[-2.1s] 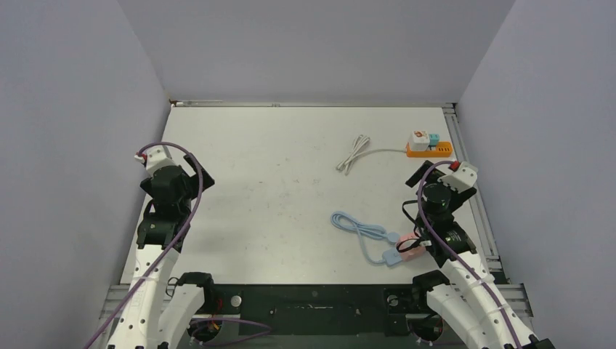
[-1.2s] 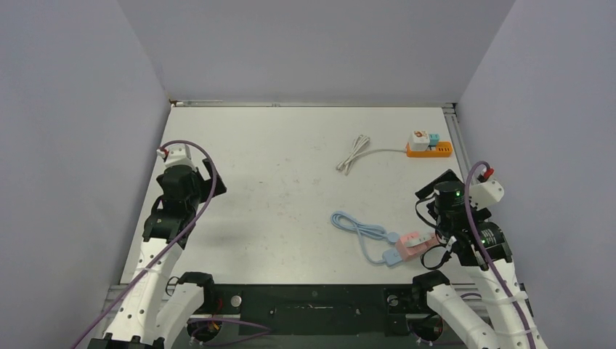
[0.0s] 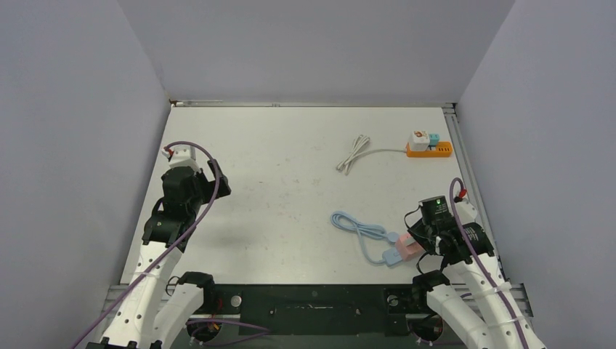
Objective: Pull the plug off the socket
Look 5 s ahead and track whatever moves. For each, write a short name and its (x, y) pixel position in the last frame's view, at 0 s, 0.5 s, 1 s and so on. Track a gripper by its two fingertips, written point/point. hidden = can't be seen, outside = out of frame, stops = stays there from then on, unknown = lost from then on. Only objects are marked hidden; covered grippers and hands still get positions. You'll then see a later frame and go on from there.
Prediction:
light blue power strip: (407, 249) (403, 242) (388, 237) (348, 233) (310, 222) (301, 213) stops
pink cube adapter: (410, 245) (403, 238) (387, 233) (347, 229) (310, 220) (303, 211) stops
small pink plug: hidden hidden hidden hidden (306, 199) (298, 190) stops
white plug adapter: (416, 238) (408, 232) (390, 227) (373, 225) hidden (307, 204) stops
robot's left gripper: (197, 186)/(225, 178) (199, 186)/(227, 178) (200, 185)/(228, 179) (200, 185)/(228, 179) (203, 186)/(231, 180) (221, 192)/(247, 189) (261, 198)/(283, 200) (284, 207)/(296, 207) (285, 212)/(295, 210) (288, 211)/(296, 209) (291, 211)/(297, 209)
robot's right gripper: (413, 233)/(418, 239) (408, 227)/(412, 231) (391, 221)/(394, 224) (337, 224)/(341, 224) (301, 215)/(305, 215) (304, 200)/(310, 198) (306, 201)/(321, 193) (305, 204)/(316, 197) (299, 211)/(309, 204) (294, 216)/(303, 208) (301, 206)/(308, 202)

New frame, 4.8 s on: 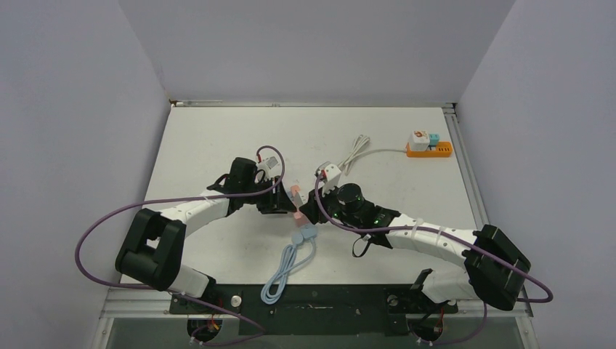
pink cube adapter: (304, 212) (304, 212) (304, 212) (305, 212) (306, 212) (308, 211) (310, 211) (311, 211) (313, 211) stops
small pink plug: (295, 191) (295, 191) (296, 191) (296, 191) (296, 191) (297, 191) (299, 190) (301, 190) (304, 190) (306, 190) (311, 190)
white plug adapter: (304, 202) (304, 202) (304, 202) (304, 202) (304, 202) (306, 202) (308, 202) (309, 202) (312, 202) (315, 202) (318, 202)
robot's left gripper: (289, 211)/(296, 209) (292, 211)/(297, 209) (293, 211)/(298, 209) (295, 210)/(299, 209) (296, 210)/(299, 209) (297, 211)/(301, 210) (298, 211)/(302, 210) (299, 211)/(303, 210) (302, 210)/(305, 210) stops
robot's right gripper: (300, 207)/(306, 203) (299, 209)/(307, 205) (299, 209)/(305, 206) (302, 206)/(305, 205) (304, 206)/(307, 205) (305, 206)/(309, 205) (306, 208)/(309, 207) (307, 207)/(311, 206) (311, 206)/(314, 206) stops

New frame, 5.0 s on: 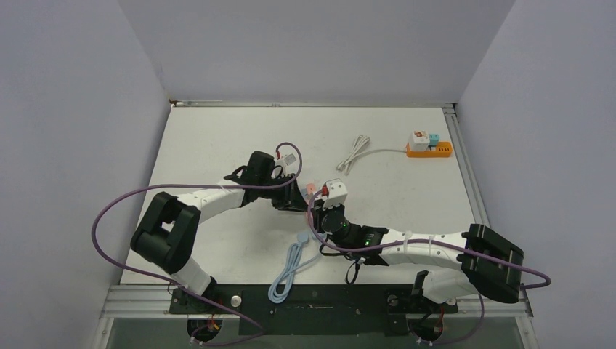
white plug adapter: (319, 202) (318, 201) (317, 201) (316, 199) (319, 196) hidden (379, 205) (379, 206) (377, 207) (377, 207) hidden
robot's left gripper: (305, 210)/(308, 210) (305, 210)/(308, 209) (305, 210)/(308, 209) (304, 210)/(308, 209) (303, 210)/(308, 209) (284, 198)/(302, 200) (265, 184)/(283, 184) (265, 186)/(284, 185) (265, 187)/(284, 186) (267, 180)/(287, 179) (274, 172)/(294, 169)
robot's right gripper: (312, 209)/(316, 208) (314, 206)/(318, 205) (314, 207)/(318, 206) (312, 206)/(316, 205) (315, 202)/(318, 201) (370, 179)/(374, 180) (374, 198)/(377, 199) (375, 201)/(380, 204) (381, 200)/(391, 207) (376, 193)/(398, 202) (327, 198)/(350, 196)

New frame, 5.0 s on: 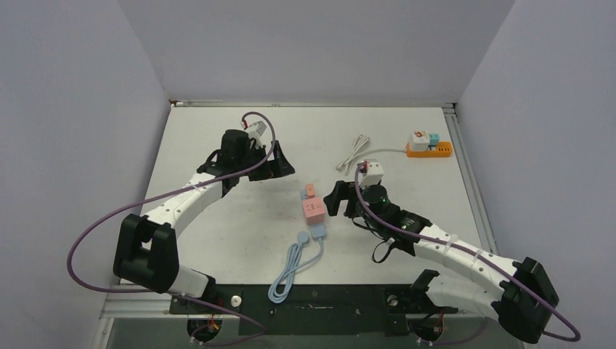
pink cube adapter: (314, 210) (314, 210) hidden (324, 206) stops
robot's left gripper: (274, 173)/(294, 170) (276, 176)/(295, 172) (277, 176)/(295, 172) (281, 183)/(299, 178) (290, 185)/(302, 180) (299, 188)/(308, 184) (305, 191)/(310, 188) stops
robot's right gripper: (325, 199)/(348, 196) (301, 210)/(326, 204) (303, 212)/(320, 207) (313, 214)/(329, 208) (316, 210)/(331, 204) stops

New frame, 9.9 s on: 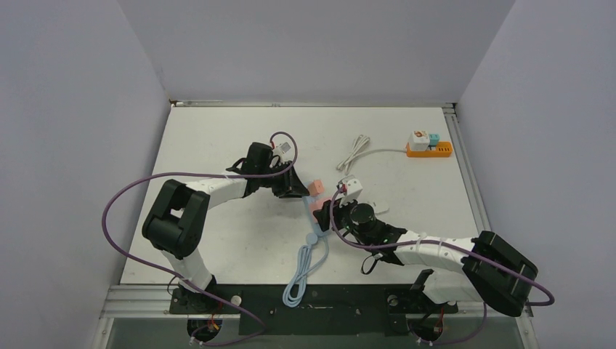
pink cube adapter: (322, 208) (324, 207) (332, 199) (348, 199) (369, 213) (375, 216) (381, 220) (387, 223) hidden hidden hidden
robot's right gripper: (315, 211)/(329, 205) (316, 210)/(330, 204) (321, 204)/(334, 199) (344, 194)/(359, 191) (364, 213)/(378, 215) (370, 212)/(384, 216) (369, 211)/(391, 219) (374, 195)/(397, 201) (327, 189)/(349, 182) (309, 198)/(327, 191) (309, 192)/(321, 188)

